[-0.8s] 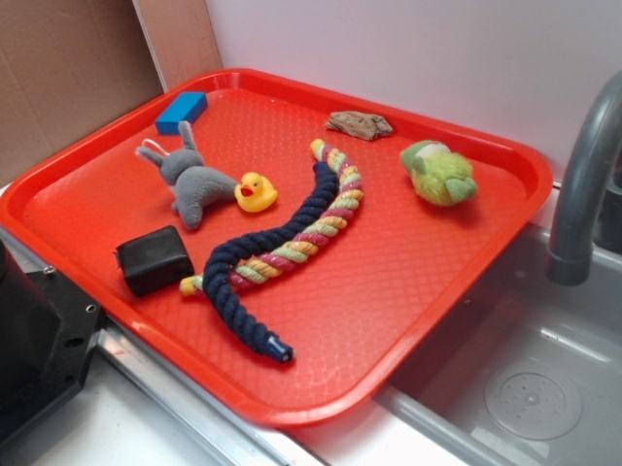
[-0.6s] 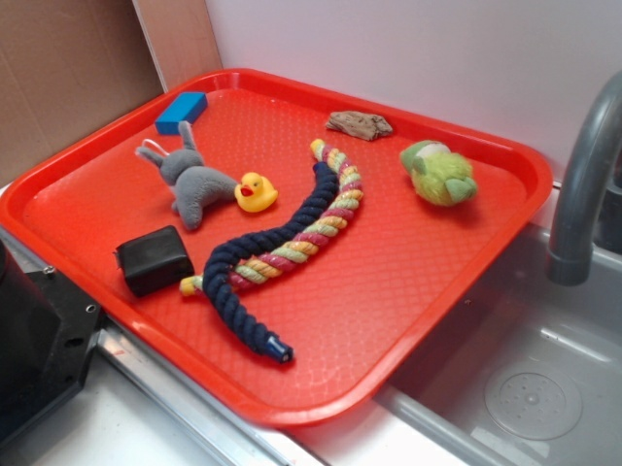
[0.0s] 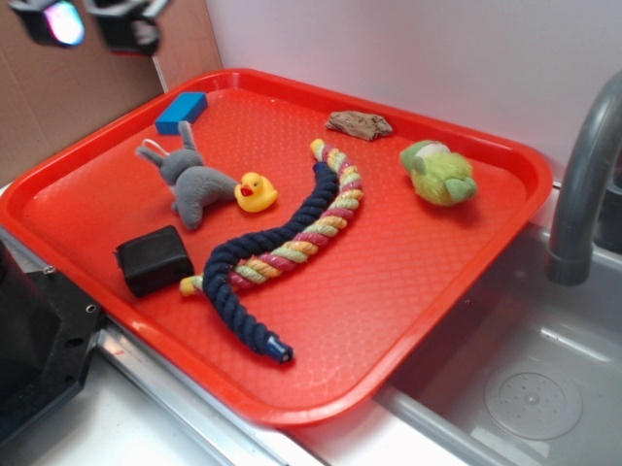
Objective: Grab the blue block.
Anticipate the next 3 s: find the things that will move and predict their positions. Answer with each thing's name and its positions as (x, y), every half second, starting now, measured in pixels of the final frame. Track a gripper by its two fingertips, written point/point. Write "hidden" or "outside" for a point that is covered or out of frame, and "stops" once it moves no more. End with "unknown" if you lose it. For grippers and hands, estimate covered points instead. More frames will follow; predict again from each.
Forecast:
blue block: (182, 113) (182, 113) (182, 113) (182, 113) (182, 113) (191, 112) (166, 84)
robot's right gripper: (62, 46)/(126, 54) (85, 55)/(151, 57) (122, 89)/(184, 80) (151, 112)/(207, 104) (148, 128)/(203, 127) (178, 128)/(220, 126) (155, 99)/(198, 96)

